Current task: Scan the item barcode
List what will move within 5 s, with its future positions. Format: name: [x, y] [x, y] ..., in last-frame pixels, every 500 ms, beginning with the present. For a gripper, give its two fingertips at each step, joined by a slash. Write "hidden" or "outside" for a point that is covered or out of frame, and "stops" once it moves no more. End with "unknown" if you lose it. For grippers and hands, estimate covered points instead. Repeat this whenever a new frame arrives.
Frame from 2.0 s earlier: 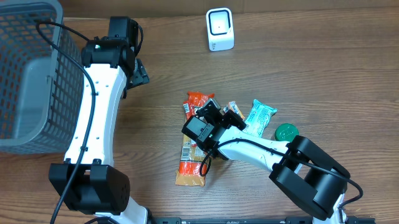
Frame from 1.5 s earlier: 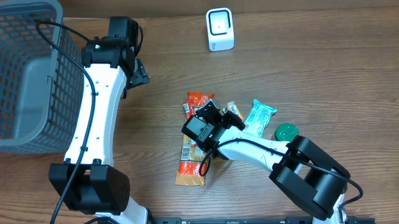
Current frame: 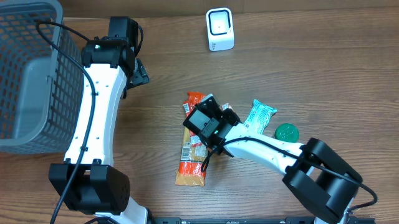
robot's right gripper: [224, 120]/[232, 114] [217, 119]/[232, 110] [224, 116]/[242, 108] [223, 116]/[237, 110] [224, 116]/[236, 111] [224, 116]/[236, 111] [224, 116]/[235, 111] [224, 116]/[235, 111] [226, 115]/[234, 112] [226, 116]/[233, 113] [222, 118]/[238, 111]

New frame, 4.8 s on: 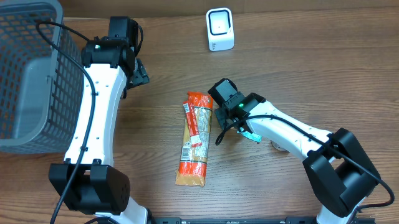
robot's right gripper: [228, 115]/[232, 113] [217, 109]/[236, 101] [232, 93]/[253, 90] [257, 95]/[286, 99] [259, 112]/[280, 118] [265, 113]/[281, 117] stops

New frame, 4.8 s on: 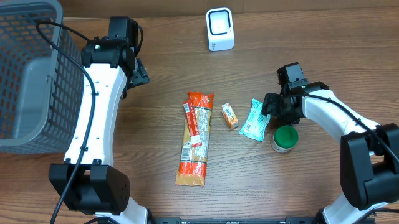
robot's right gripper: [263, 111]/[282, 116] [263, 111]/[282, 116] [262, 110]/[282, 115] [262, 109]/[282, 114] [259, 110]/[279, 114] [275, 107]/[297, 111] [280, 112]/[311, 123] [275, 126]/[302, 140] [273, 134]/[295, 146] [277, 138]/[298, 142] [277, 136]/[300, 142]

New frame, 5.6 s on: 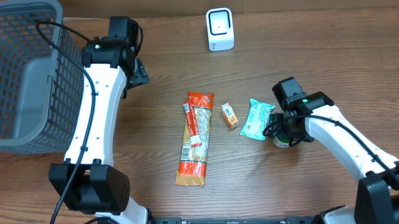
green-lidded jar: [284, 135] [284, 135] [284, 135] [285, 133] [285, 131] [285, 131] [285, 131] hidden [257, 52] hidden hidden
robot's right gripper: [274, 133]/[298, 135] [273, 131]/[298, 135] [273, 134]/[296, 138] [276, 131]/[296, 134] [275, 130]/[297, 134] [275, 130]/[295, 134] [276, 132]/[296, 134] [267, 85]/[288, 86] [246, 49]/[267, 50] [228, 22]/[245, 22] outside

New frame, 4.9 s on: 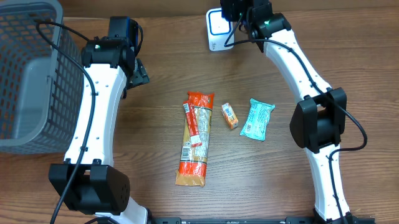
green-lidded jar: hidden hidden hidden hidden [220, 8] [220, 9] hidden [322, 60] [341, 102] [338, 111] [335, 121]
robot's right gripper: [224, 0]/[242, 1] [214, 4]/[230, 5] outside/[231, 0] outside [214, 6]/[230, 5] [214, 5]/[231, 4] outside [318, 62]/[342, 65] [329, 104]/[351, 110] [321, 122]/[341, 128] [319, 119]/[352, 128]

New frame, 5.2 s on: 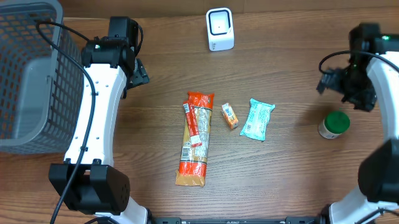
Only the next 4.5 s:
teal packet: [257, 119] [257, 119] [257, 119] [257, 119] [259, 121] [264, 123] [266, 124] [266, 124] [274, 114] [276, 105]
robot's right gripper: [320, 94]/[353, 106] [276, 100]/[304, 111] [247, 104]/[272, 109] [261, 106]/[280, 108] [260, 110]/[280, 112] [262, 117]/[276, 119] [269, 119]/[291, 123] [270, 118]/[285, 121] [286, 117]/[286, 118] [286, 97]/[286, 97]

